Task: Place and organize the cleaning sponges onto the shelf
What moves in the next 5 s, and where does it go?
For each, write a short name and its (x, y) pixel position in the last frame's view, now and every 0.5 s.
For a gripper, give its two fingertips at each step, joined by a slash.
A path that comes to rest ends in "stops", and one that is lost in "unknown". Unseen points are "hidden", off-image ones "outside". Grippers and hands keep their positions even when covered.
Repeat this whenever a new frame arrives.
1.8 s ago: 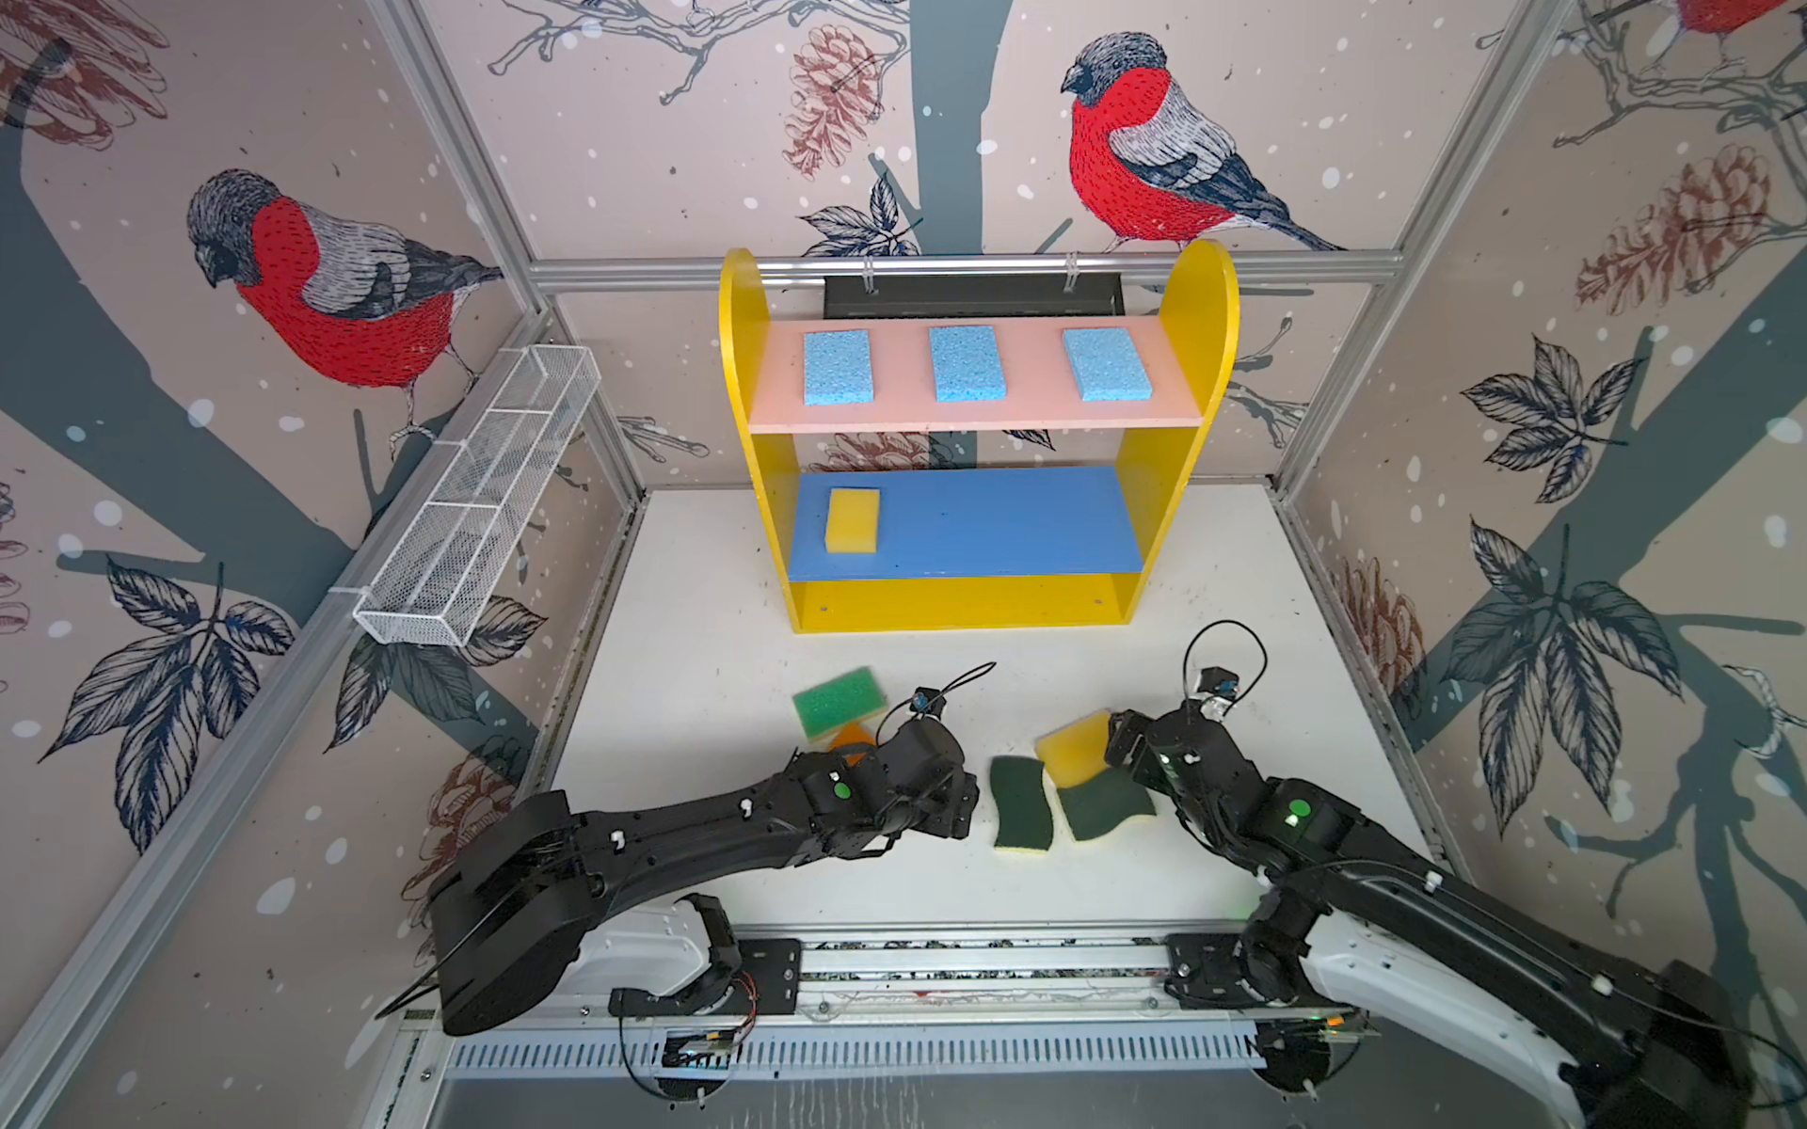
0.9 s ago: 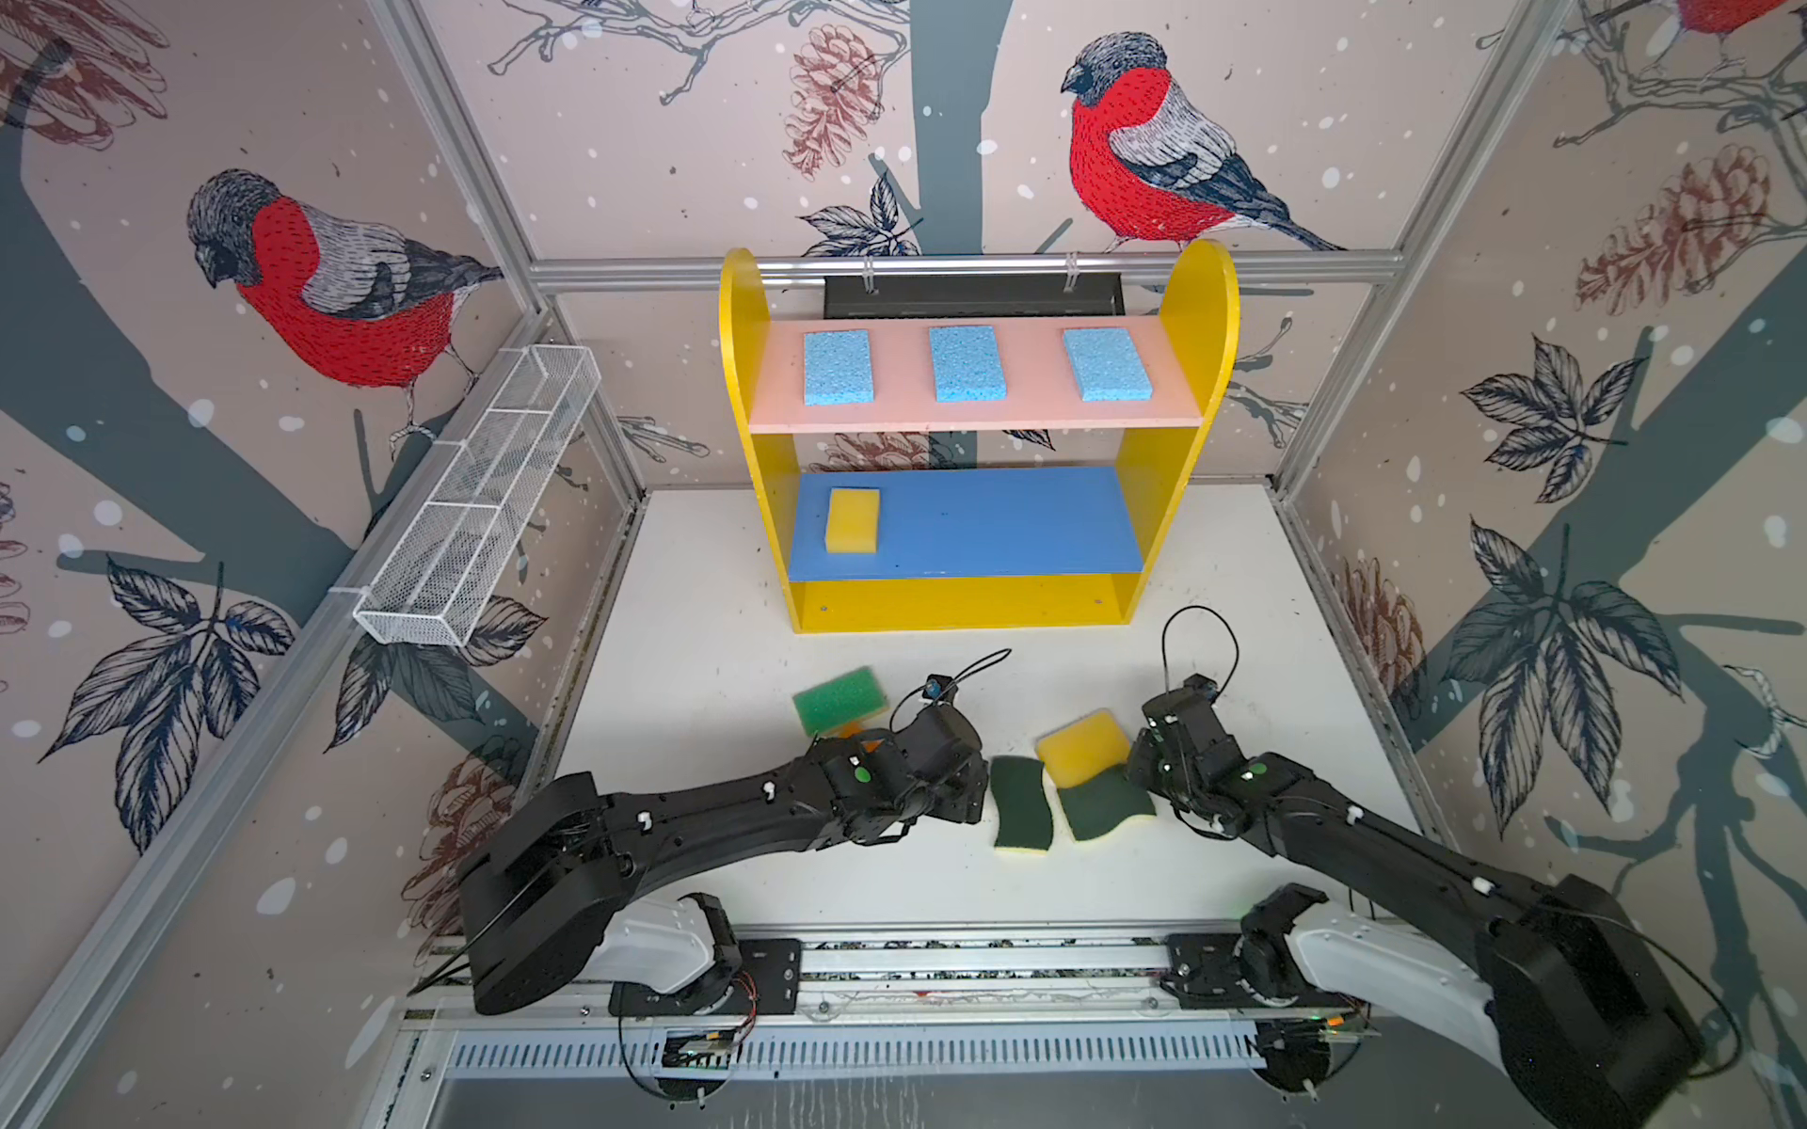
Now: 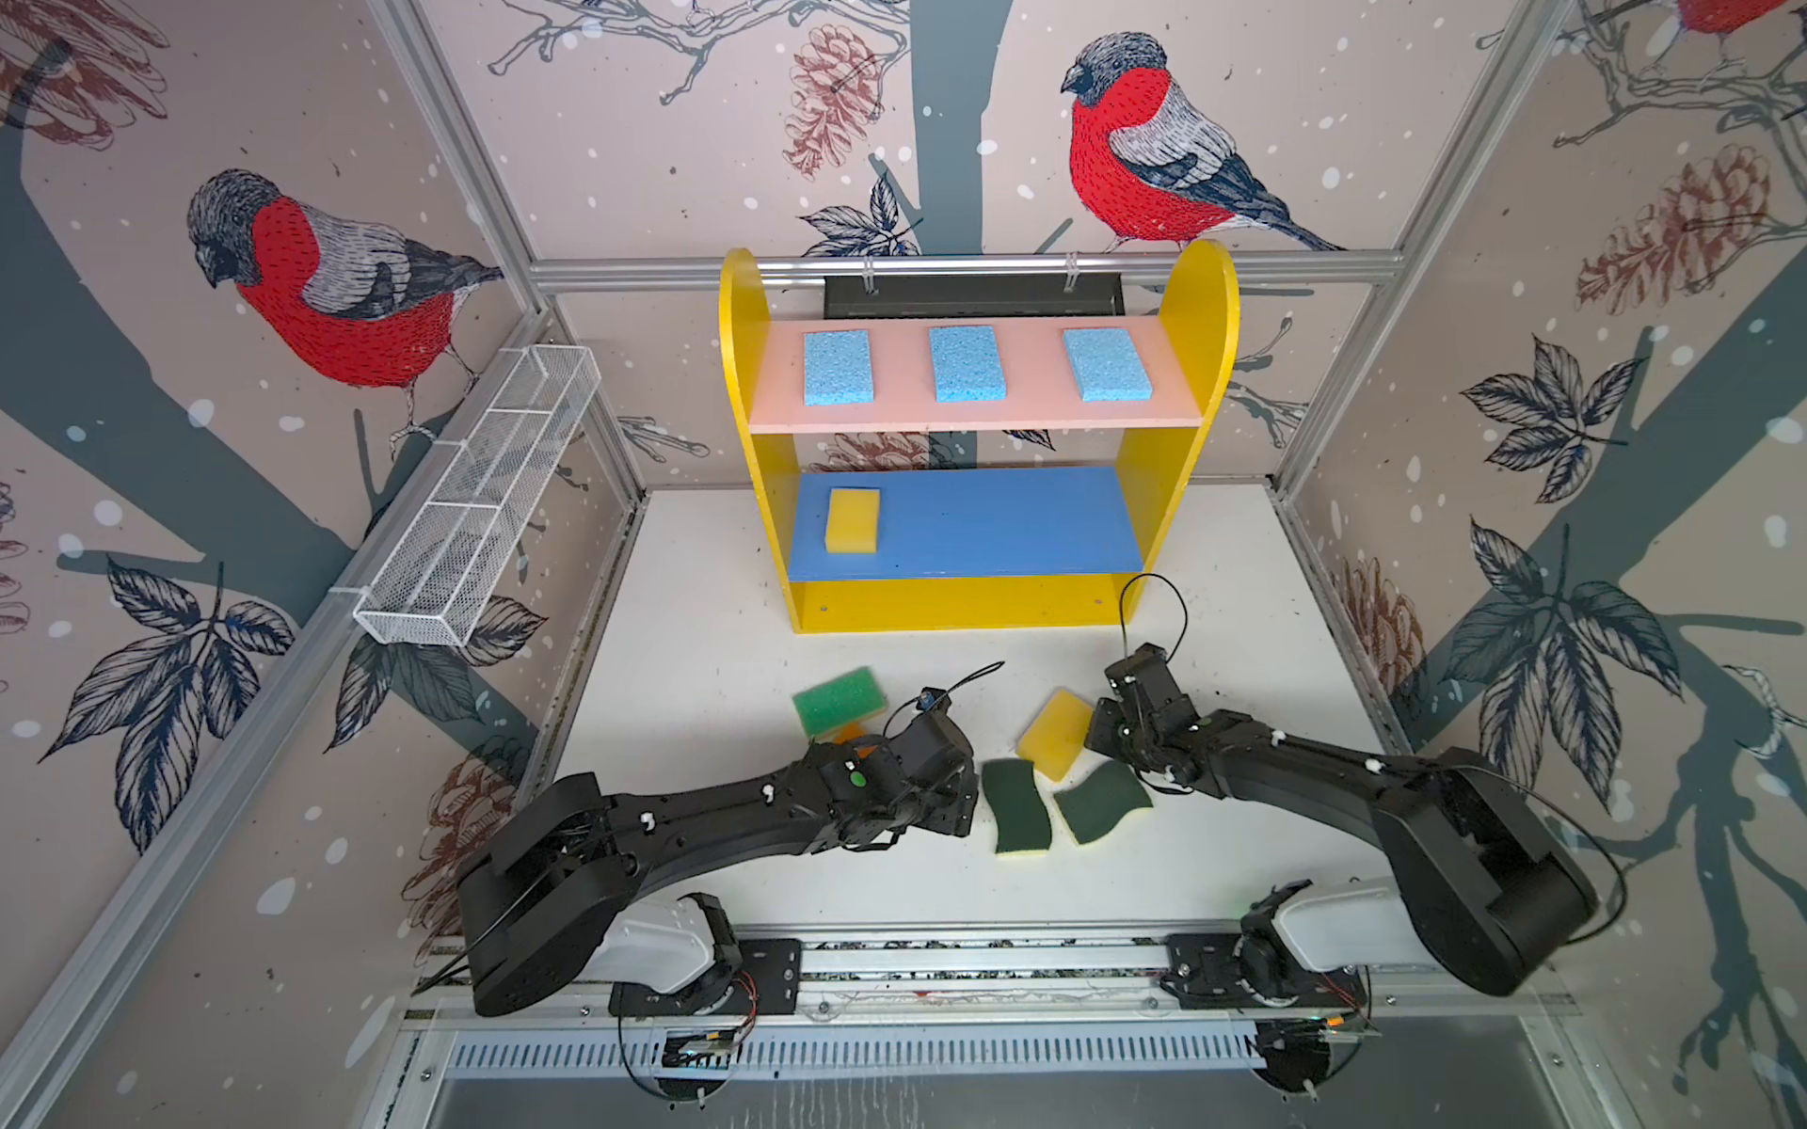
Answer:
robot's left gripper: (921, 785)/(975, 798) (948, 809)/(1007, 828) (984, 834)/(1048, 858) (984, 836)/(1050, 860) (995, 827)/(1061, 854) (988, 819)/(1053, 842) (982, 815)/(1040, 833) (973, 813)/(1027, 830) (950, 818)/(999, 834) (957, 751)/(1007, 769) (961, 662)/(1010, 678)
robot's right gripper: (1101, 727)/(1103, 728) (1079, 697)/(1082, 698) (1090, 682)/(1125, 691) (1115, 693)/(1169, 710) (1124, 698)/(1181, 717) (1131, 702)/(1190, 723) (1132, 703)/(1192, 725) (1129, 706)/(1189, 728) (1124, 706)/(1184, 727) (1113, 692)/(1172, 709) (1109, 675)/(1169, 691)

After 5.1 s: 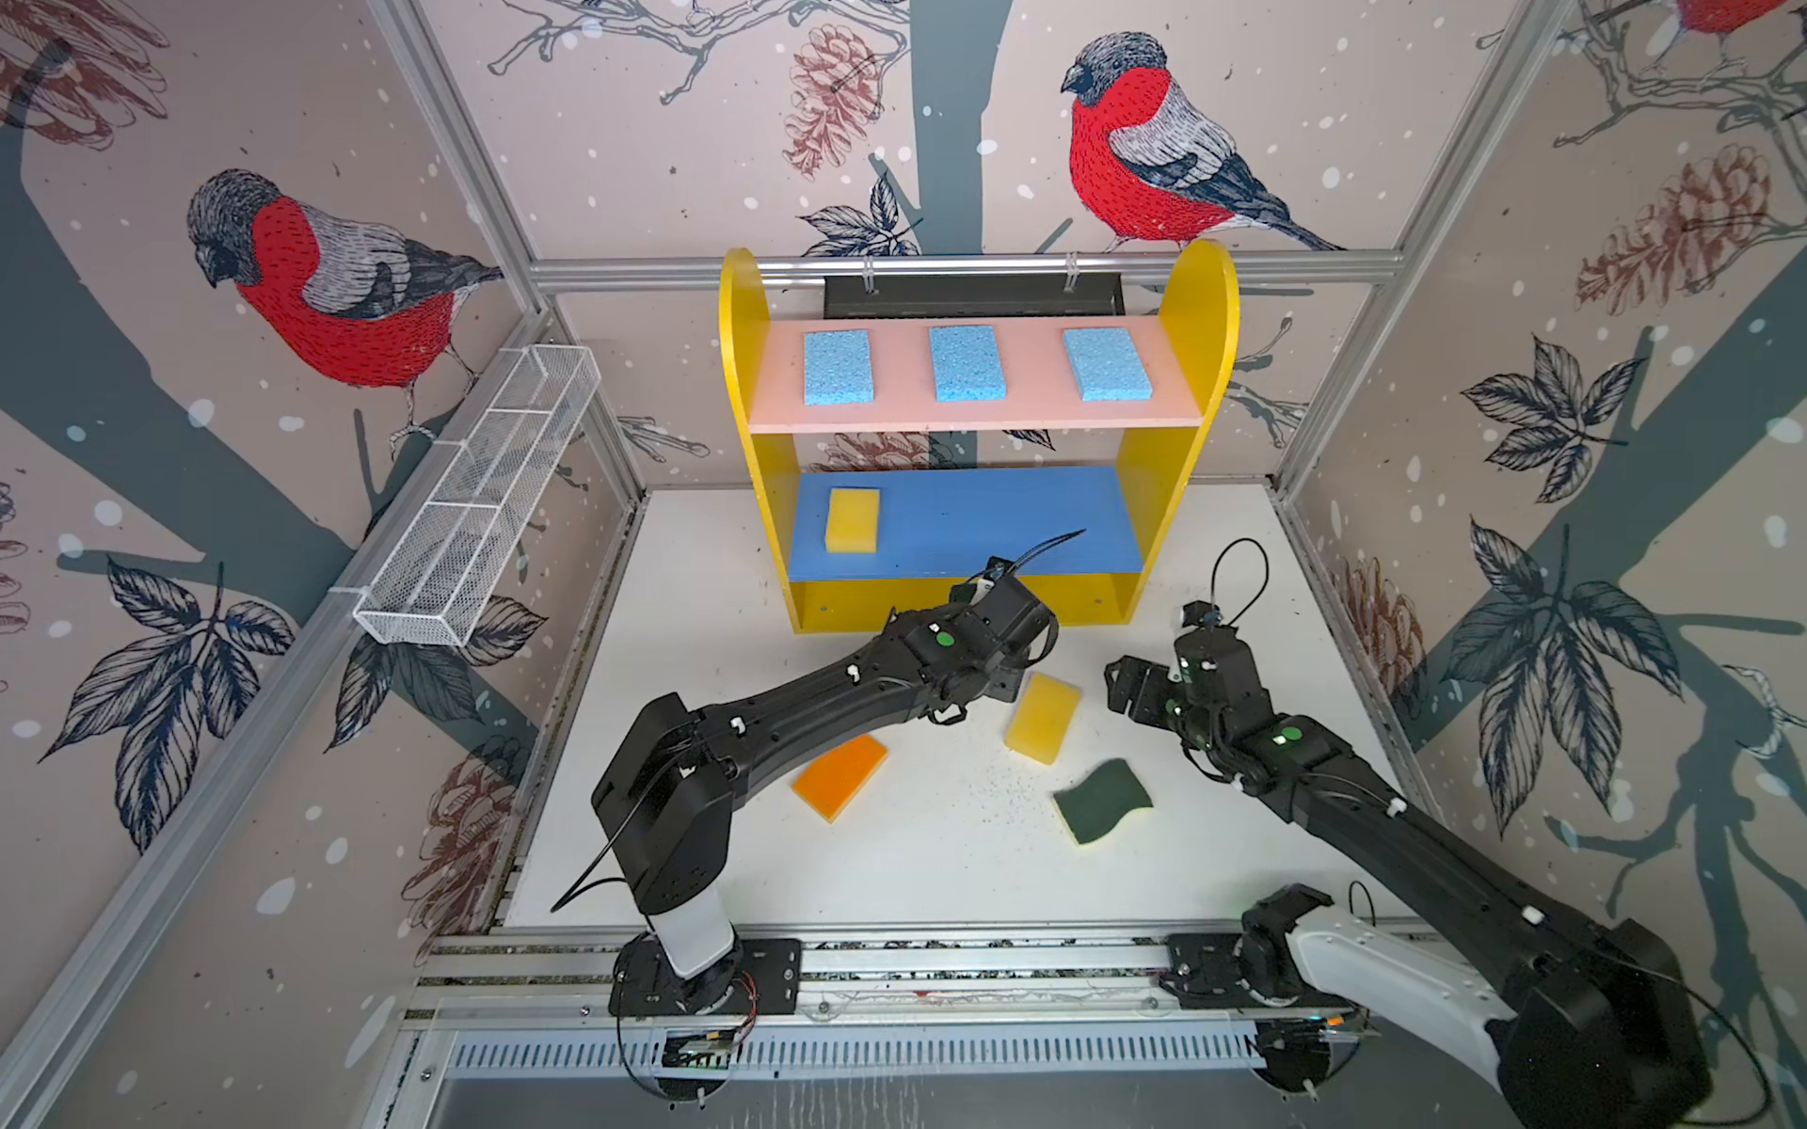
robot's left gripper: (960, 646)/(1008, 661) (947, 606)/(996, 617) (943, 560)/(990, 570) (941, 548)/(986, 558) (938, 541)/(983, 552) (941, 535)/(984, 546) stops
robot's right gripper: (1108, 670)/(1168, 685) (1099, 656)/(1158, 668) (1084, 640)/(1142, 649) stops

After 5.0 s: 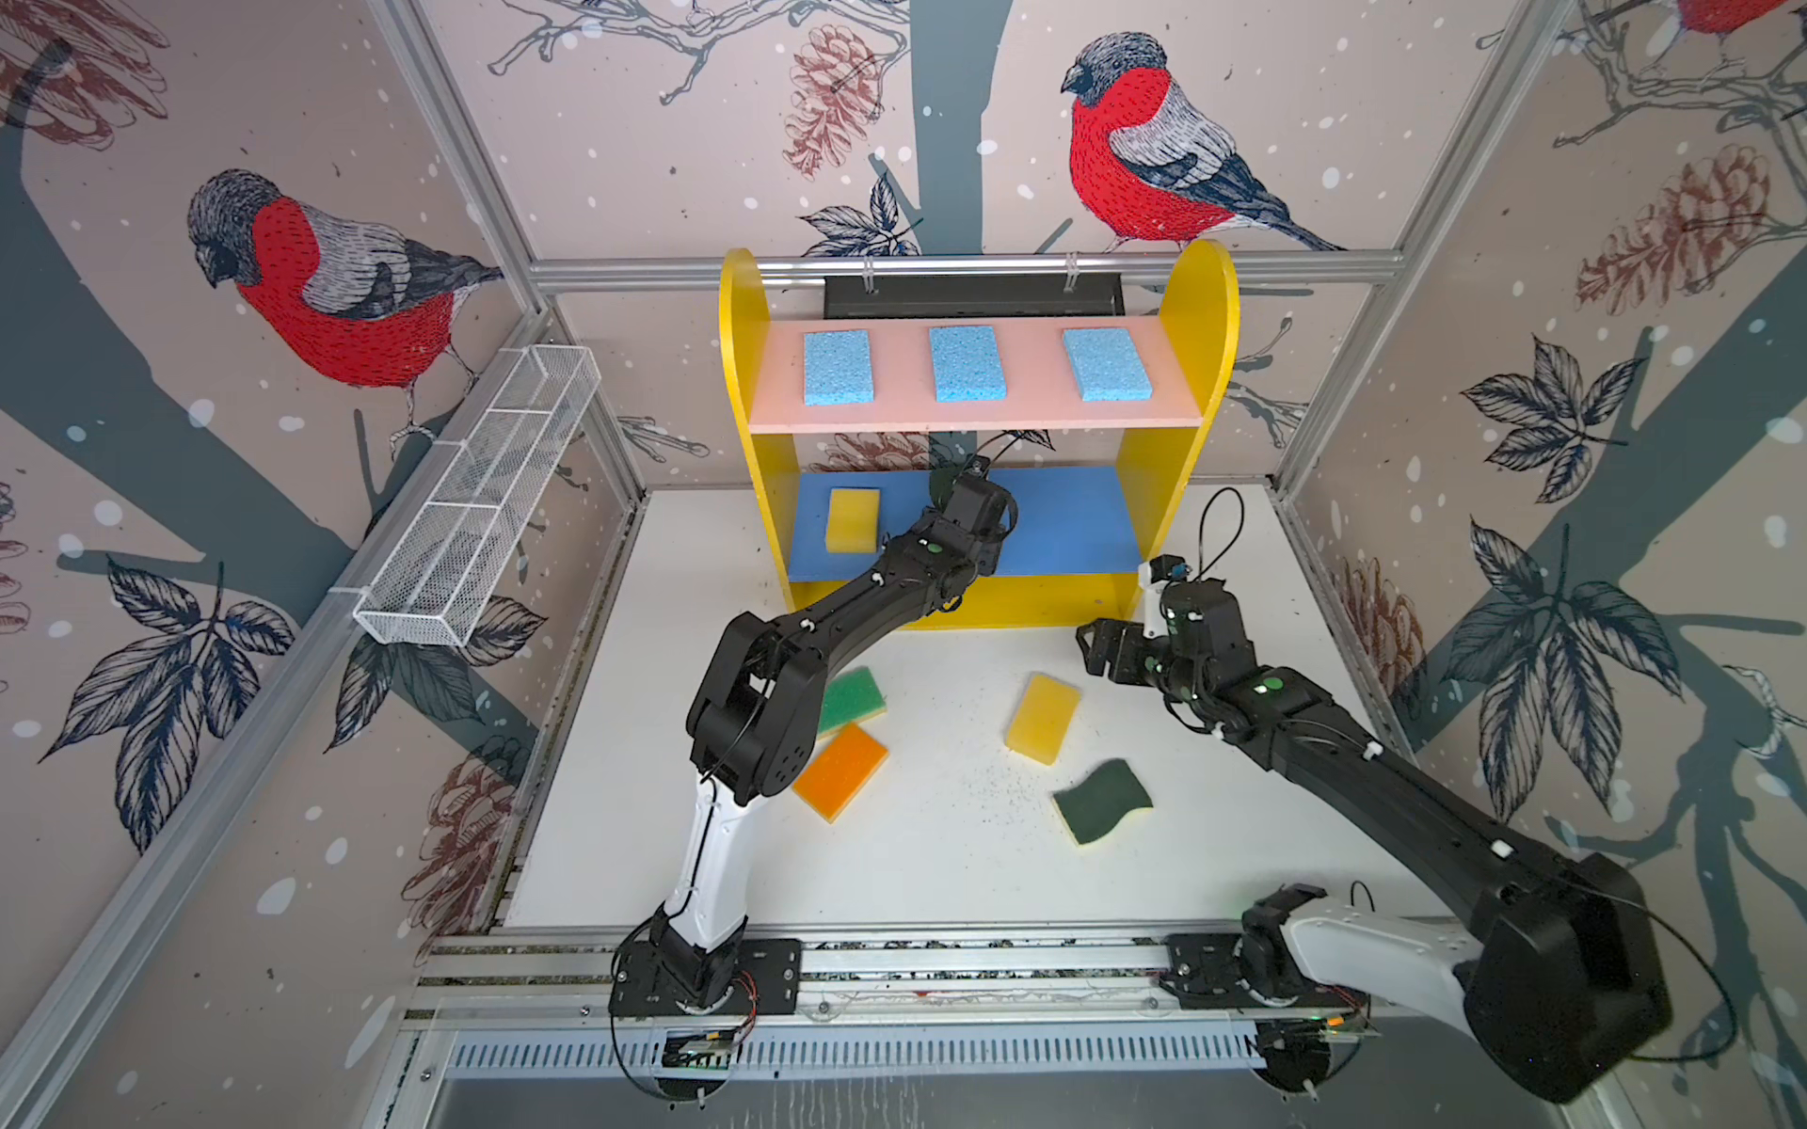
robot's left gripper: (940, 522)/(983, 533) (939, 522)/(984, 533) (939, 523)/(987, 533) (937, 526)/(987, 534) (938, 528)/(985, 536) (935, 531)/(985, 539) (939, 533)/(992, 542) (934, 530)/(989, 538) (913, 538)/(968, 546) (869, 570)/(926, 575) (851, 632)/(908, 637)
robot's right gripper: (1079, 632)/(1137, 639) (1079, 630)/(1136, 637) (1080, 631)/(1137, 638) (1080, 630)/(1138, 638) (1081, 630)/(1139, 638) (1082, 632)/(1139, 641) (1083, 631)/(1140, 641) (1086, 633)/(1143, 643) (1087, 634)/(1145, 643) (1056, 657)/(1115, 665) (1037, 716)/(1097, 724)

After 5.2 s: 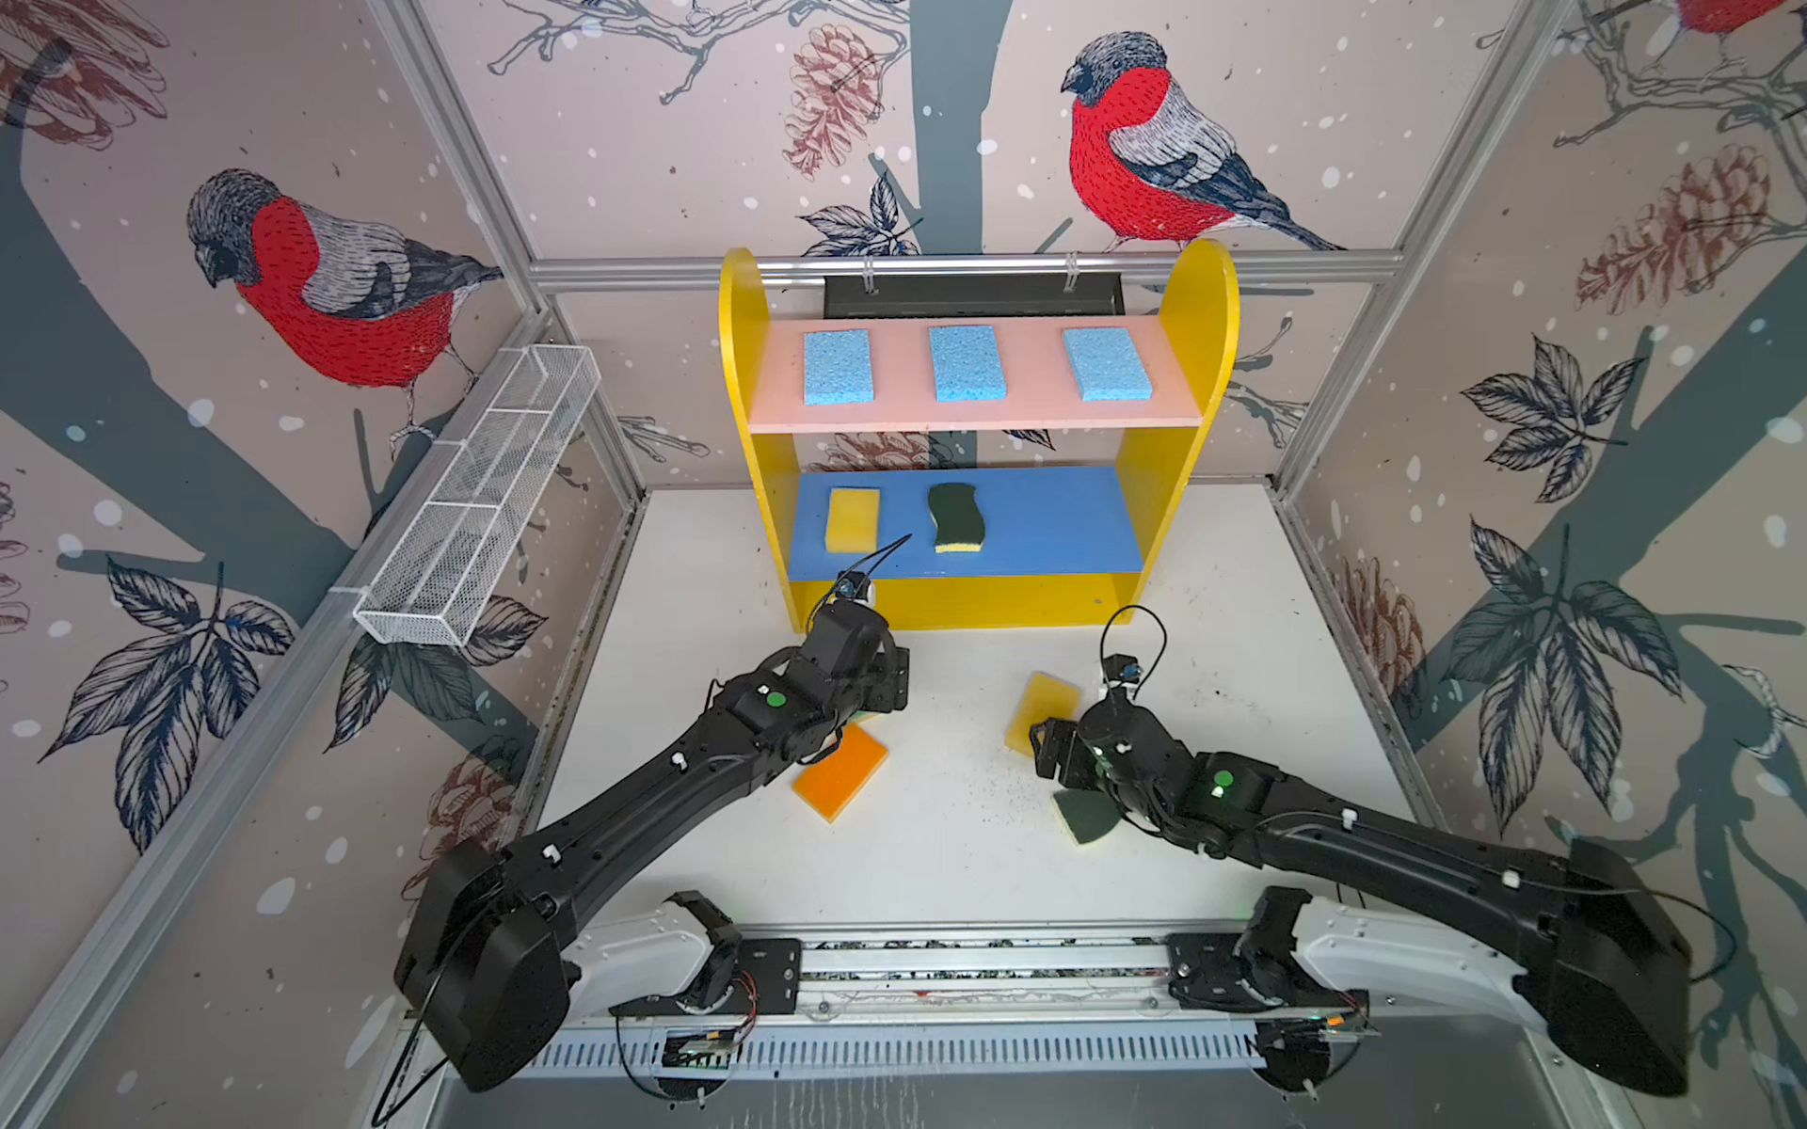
robot's left gripper: (848, 655)/(904, 660) (842, 682)/(898, 687) (843, 673)/(899, 675) (837, 673)/(893, 674) (819, 669)/(876, 664) (782, 682)/(839, 668) stops

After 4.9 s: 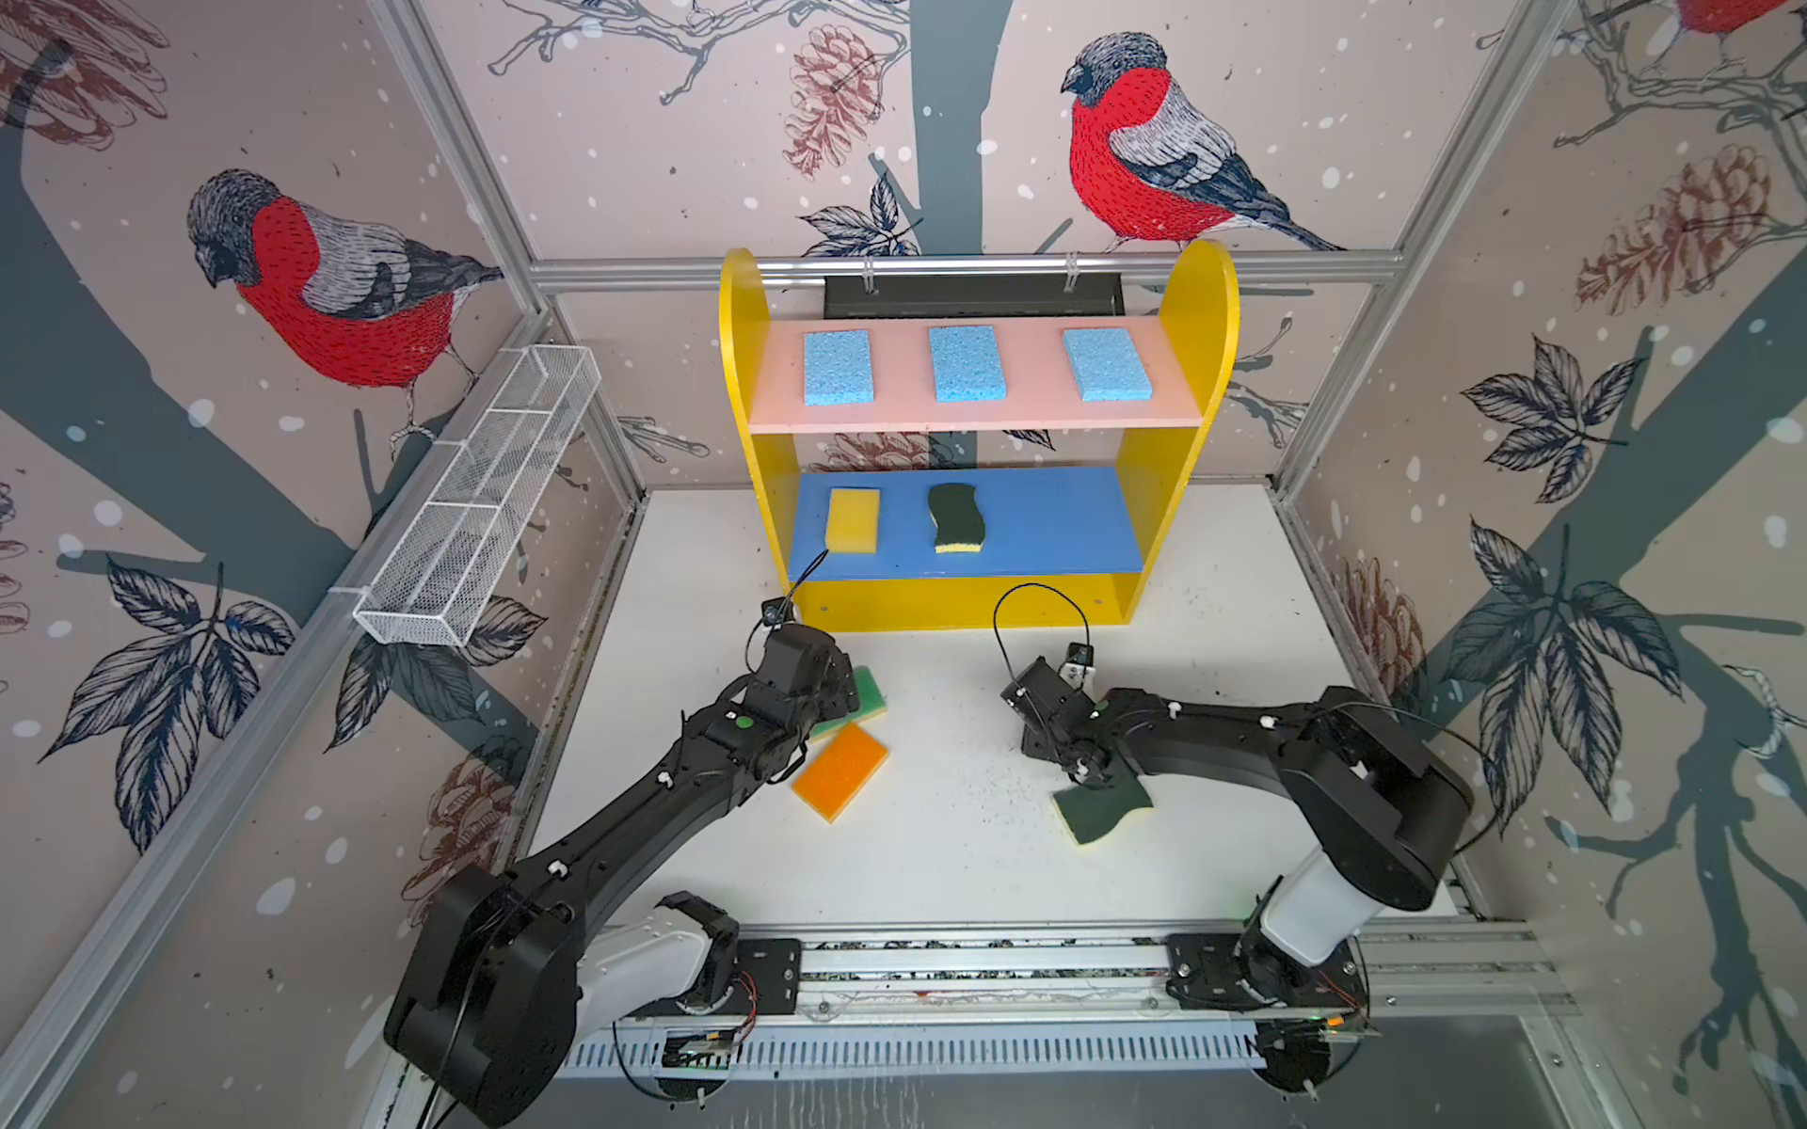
yellow sponge: hidden hidden (1087, 629) (1087, 612) (1085, 583) (1084, 557) (1083, 541) (1081, 529) (1081, 518) (1080, 509) (1077, 502)
robot's left gripper: (790, 681)/(846, 668) (793, 666)/(848, 652) (792, 653)/(847, 639) (802, 640)/(856, 625) (804, 631)/(857, 615) (799, 629)/(854, 613) (797, 633)/(852, 618) (801, 630)/(855, 615) (805, 620)/(859, 606) stops
robot's right gripper: (1036, 729)/(1080, 737) (1050, 721)/(1094, 724) (1067, 673)/(1111, 674) (1072, 635)/(1117, 634) (1068, 614)/(1112, 612) (1069, 586)/(1113, 585) (1065, 571)/(1108, 571) (1067, 557)/(1110, 558) (1065, 549)/(1107, 549) (1063, 537)/(1105, 535) (1057, 525)/(1099, 523)

